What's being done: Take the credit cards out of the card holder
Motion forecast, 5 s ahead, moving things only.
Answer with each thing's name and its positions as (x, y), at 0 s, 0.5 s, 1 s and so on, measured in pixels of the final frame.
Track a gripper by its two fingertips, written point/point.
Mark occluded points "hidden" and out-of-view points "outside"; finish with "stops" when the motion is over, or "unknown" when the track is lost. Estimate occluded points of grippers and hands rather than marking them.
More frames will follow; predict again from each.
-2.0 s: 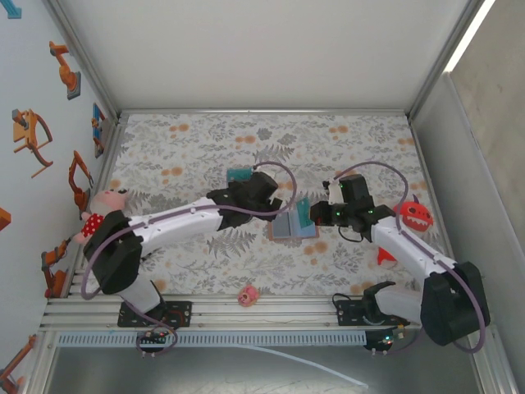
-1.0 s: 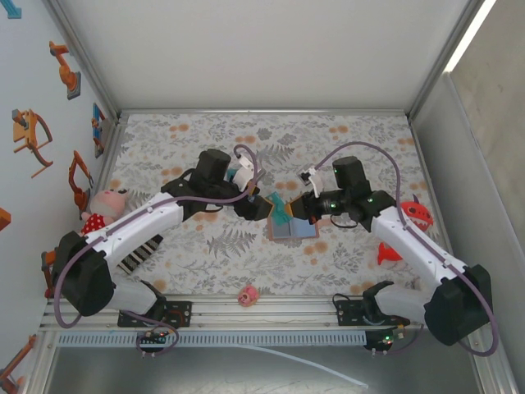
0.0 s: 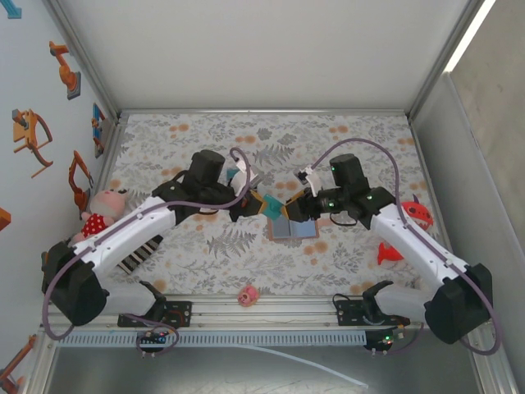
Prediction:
teal credit card: (272, 207) (263, 190) (265, 182) (268, 180) (272, 187) (265, 208) (262, 217) (262, 217) (260, 212) (249, 194) (241, 176)
robot's left gripper: (265, 205)/(265, 206) (253, 190)/(253, 190) (258, 183)/(258, 183) (254, 179)/(262, 189) (241, 168)/(258, 191) (253, 181)/(261, 200) (258, 201)/(261, 212) (262, 212)/(262, 212) (262, 208)/(262, 208) (247, 189)/(247, 189) (240, 169)/(240, 169)
robot's right gripper: (281, 210)/(287, 205) (280, 203)/(286, 197) (271, 191)/(273, 187) (272, 188)/(272, 188) (277, 197)/(277, 197) (269, 217)/(269, 217) (270, 223)/(270, 223) (270, 223)/(270, 223) (273, 220)/(278, 211) (278, 209)/(292, 196) (283, 201)/(301, 193)

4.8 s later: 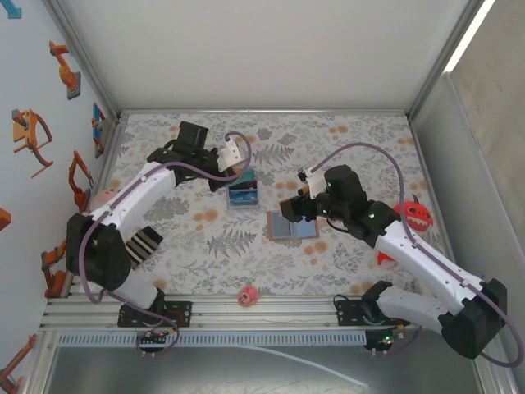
robot's left gripper: (240, 175)/(240, 175) (243, 168)/(243, 168) (244, 168)/(244, 168) (245, 166)/(245, 166) (243, 161)/(244, 167) (238, 152)/(243, 166) (207, 151)/(229, 169) (188, 167)/(215, 177) (182, 181)/(208, 185) stops
robot's right gripper: (281, 203)/(298, 194) (286, 198)/(304, 191) (287, 196)/(306, 190) (287, 196)/(306, 190) (287, 196)/(306, 189) (288, 199)/(306, 194) (282, 219)/(299, 213) (274, 229)/(289, 222) (272, 232)/(287, 225) stops

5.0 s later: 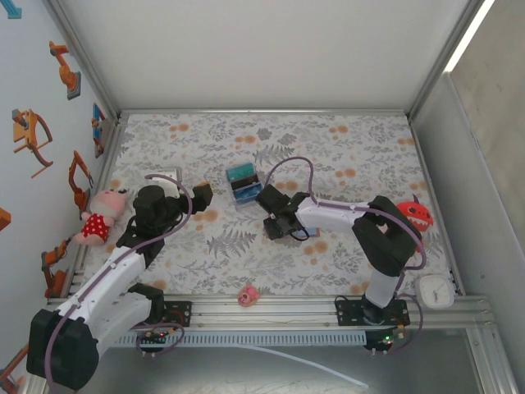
robot's left gripper: (181, 183)/(207, 185) (185, 182)/(211, 186) (193, 181)/(219, 188) (193, 178)/(220, 185) (194, 176)/(221, 182) (196, 174)/(224, 182) (203, 174)/(231, 183) (204, 174)/(233, 184) (205, 175)/(234, 186) (208, 178)/(236, 189) (211, 182)/(238, 193)
robot's right gripper: (273, 231)/(283, 226) (278, 229)/(284, 227) (274, 235)/(277, 234) (276, 234)/(281, 232) (282, 233)/(290, 230) (290, 225)/(299, 222) (306, 217)/(316, 216) (318, 224)/(326, 224) (321, 219)/(327, 219) (300, 219)/(307, 220) (291, 225)/(298, 225)

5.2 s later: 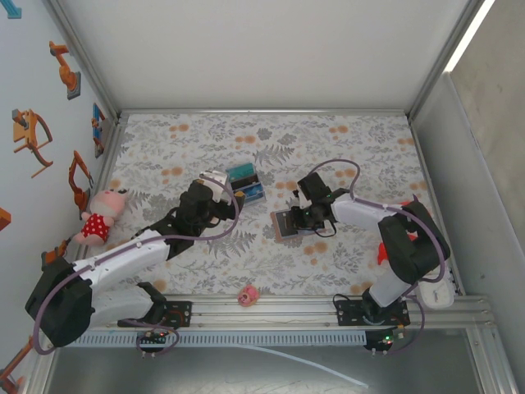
robot's left gripper: (211, 181)/(239, 193) (218, 186)/(245, 199) (224, 186)/(251, 201) (244, 196)/(268, 212) (254, 202)/(276, 219) (259, 206)/(281, 223) (258, 208)/(279, 226) (258, 207)/(278, 226) (252, 209)/(272, 228) stops
robot's right gripper: (289, 225)/(296, 225) (283, 231)/(290, 231) (286, 233)/(292, 233) (292, 230)/(298, 231) (296, 228)/(300, 228) (295, 228)/(300, 229) (294, 228)/(298, 228) (292, 227)/(295, 228) (285, 230)/(287, 231) (285, 228)/(286, 228) (287, 226)/(287, 226)

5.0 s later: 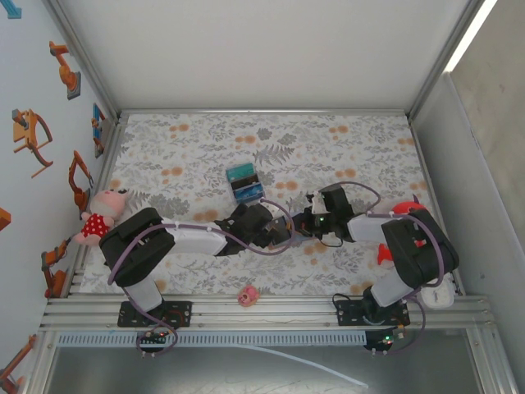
black credit card: (280, 230) (282, 229) (284, 229) (285, 229) (286, 229) (290, 225) (292, 218) (280, 213) (274, 216) (272, 220) (265, 211)
robot's left gripper: (251, 209)/(271, 228) (251, 209)/(271, 228) (255, 204)/(275, 224) (259, 208)/(278, 229) (260, 210)/(279, 230) (258, 209)/(277, 230) (250, 188)/(274, 207) (233, 175)/(257, 192) (250, 197)/(261, 215) (263, 218)/(263, 220) (261, 218)/(261, 218)
robot's right gripper: (287, 226)/(287, 226) (293, 227)/(293, 227) (293, 226)/(293, 226) (292, 224)/(293, 225) (288, 226)/(291, 228) (295, 224)/(295, 224) (298, 214)/(298, 214) (281, 210)/(281, 210) (274, 212)/(274, 212) (274, 217)/(274, 217) (273, 217)/(276, 209)

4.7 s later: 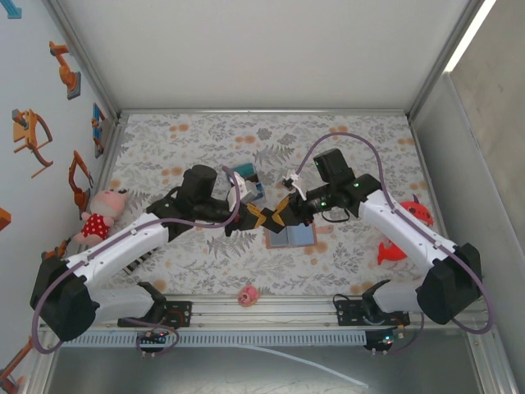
black credit card: (272, 220) (261, 205) (257, 191) (261, 184) (262, 186) (264, 196) (262, 200) (261, 205) (256, 200) (250, 188) (244, 178)
robot's left gripper: (263, 220)/(263, 220) (254, 214)/(254, 214) (249, 193)/(249, 193) (253, 187)/(253, 187) (248, 185)/(255, 196) (246, 179)/(256, 199) (259, 199)/(262, 211) (262, 211)/(262, 212) (249, 192)/(249, 192) (247, 176)/(247, 178) (245, 176)/(246, 177)
robot's right gripper: (273, 218)/(274, 215) (278, 212)/(283, 202) (274, 196)/(283, 187) (268, 188)/(271, 184) (270, 190)/(270, 190) (272, 201)/(272, 201) (268, 214)/(268, 214) (268, 218)/(270, 212) (274, 217)/(289, 198) (282, 209)/(304, 192) (283, 207)/(306, 192)

